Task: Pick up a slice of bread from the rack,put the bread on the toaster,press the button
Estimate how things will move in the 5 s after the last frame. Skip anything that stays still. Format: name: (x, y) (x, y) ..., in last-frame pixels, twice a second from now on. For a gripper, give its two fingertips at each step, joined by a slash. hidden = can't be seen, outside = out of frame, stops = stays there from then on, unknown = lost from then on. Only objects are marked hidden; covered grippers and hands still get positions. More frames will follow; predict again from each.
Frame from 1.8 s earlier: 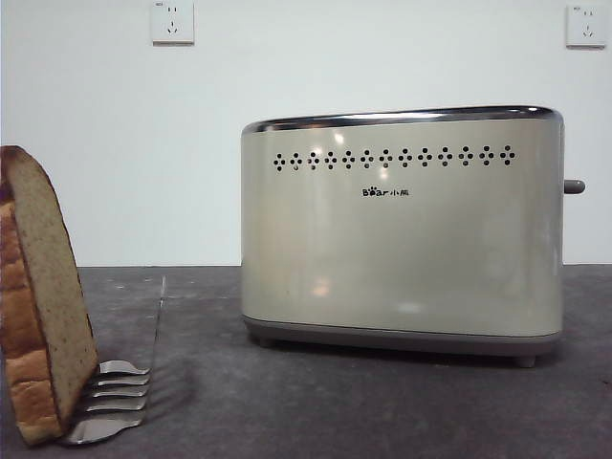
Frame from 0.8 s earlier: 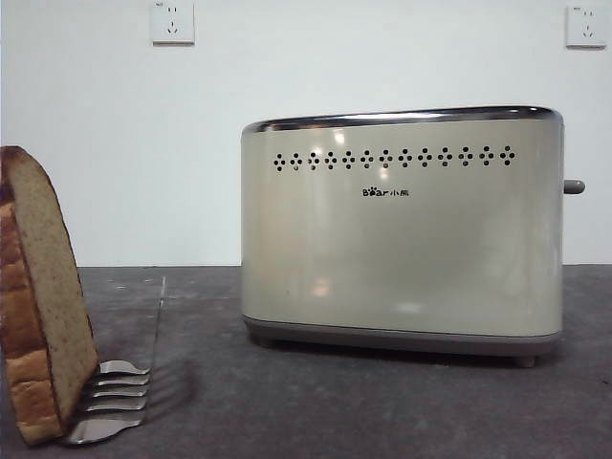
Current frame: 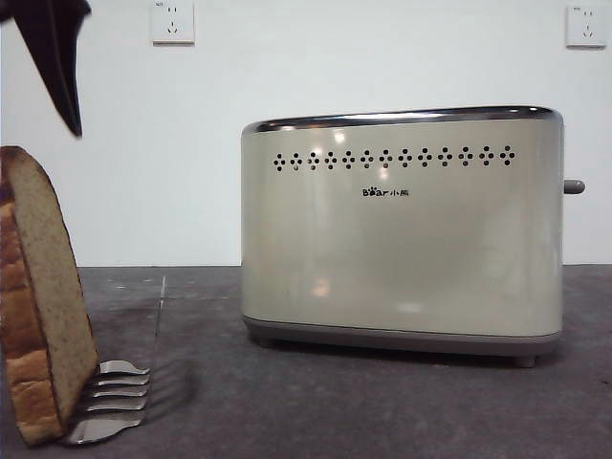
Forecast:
slice of bread: (40, 292) (40, 292) (34, 296) (39, 264) (58, 151) hidden (282, 0) (349, 19) (354, 52) (369, 73) (381, 85)
left gripper: (78, 136)/(0, 163) (57, 191)/(0, 210) (34, 199)/(0, 209) (29, 168)/(0, 177) (32, 47)/(0, 60) outside outside outside outside (356, 19)/(351, 21) (383, 44)/(383, 39)

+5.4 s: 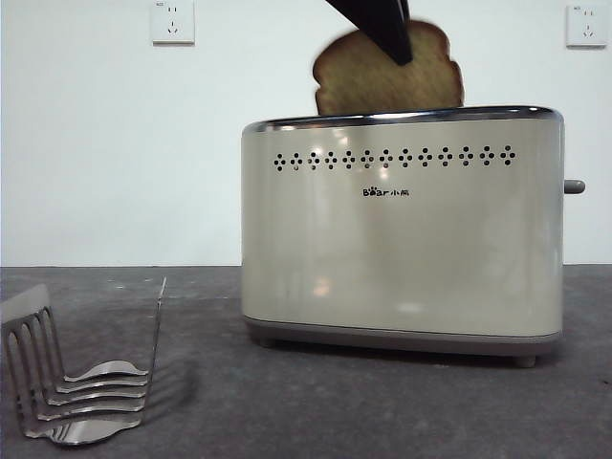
slice of bread: (390, 94) (402, 120) (402, 120) (402, 120) (402, 124) (401, 173) (401, 175) (400, 182) (400, 186) (400, 177) (400, 146)
gray toaster lever: (574, 186) (574, 189) (574, 189) (574, 190) (574, 194) (573, 240) (573, 249) (572, 259) (571, 262) (572, 250) (572, 212)
left gripper: (404, 63)/(407, 53) (394, 1)/(398, 0) outside outside outside outside outside outside outside outside outside
right gripper: outside outside outside (578, 120)/(581, 125) (561, 182)/(564, 186) (559, 227)/(562, 231) (558, 236)/(561, 239) (557, 244)/(560, 248) (558, 247)/(561, 251) (566, 238)/(569, 242) (577, 182)/(581, 187)

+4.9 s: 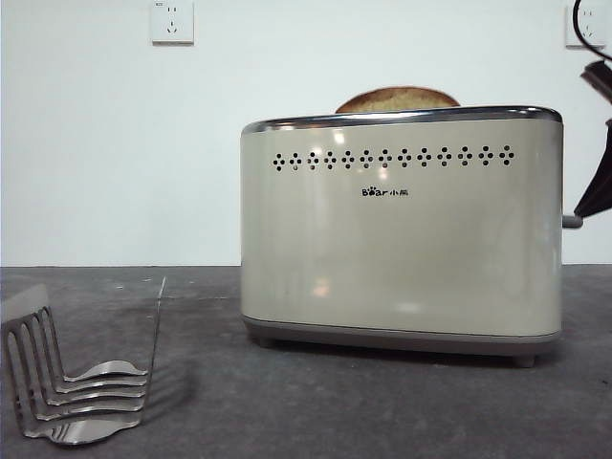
slice of bread: (400, 157) (400, 125) stops
gray toaster lever: (572, 222) (573, 194) stops
right gripper: (575, 211)/(579, 216) (580, 128)/(584, 133) outside outside outside outside outside outside outside outside outside

